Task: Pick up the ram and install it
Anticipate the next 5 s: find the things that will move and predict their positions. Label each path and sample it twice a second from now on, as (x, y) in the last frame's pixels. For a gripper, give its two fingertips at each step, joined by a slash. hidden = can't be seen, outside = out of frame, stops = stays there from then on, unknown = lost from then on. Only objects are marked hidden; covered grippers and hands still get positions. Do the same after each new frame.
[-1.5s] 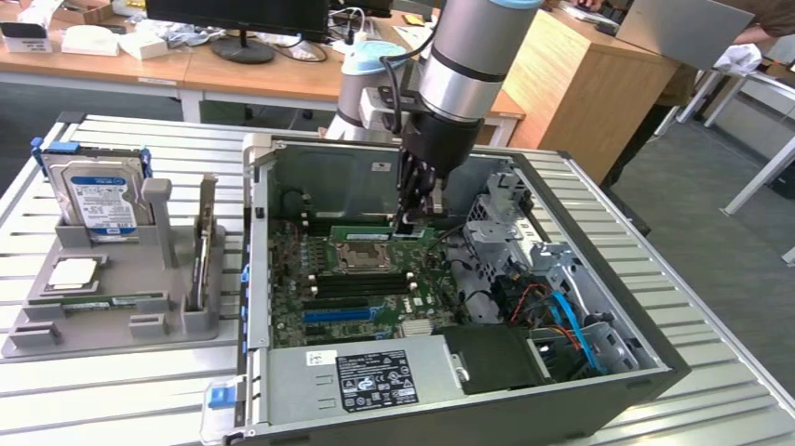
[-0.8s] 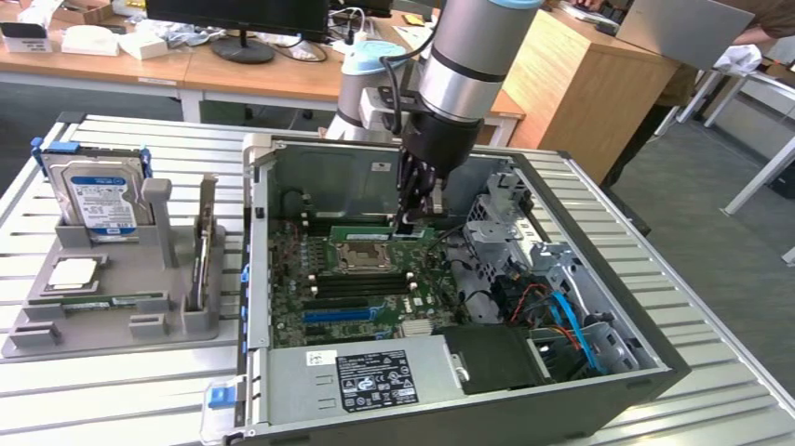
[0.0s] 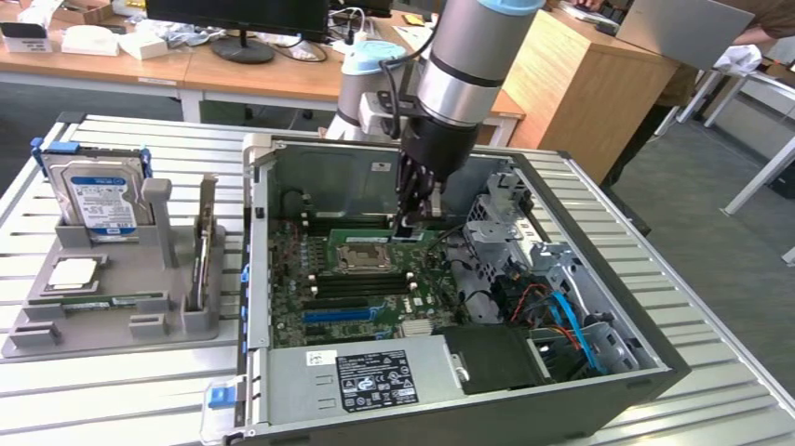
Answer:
green RAM stick: (381, 237) (380, 240) (379, 243) (378, 246) (376, 249) (375, 252) (374, 255) (373, 258) stops
gripper: (400, 234)/(400, 235) (399, 237)/(399, 238) (398, 242)/(398, 242) (397, 245)/(397, 246) (396, 248)/(396, 248) (395, 250)/(395, 251) (394, 253)/(395, 254) (394, 255)/(394, 256) stops

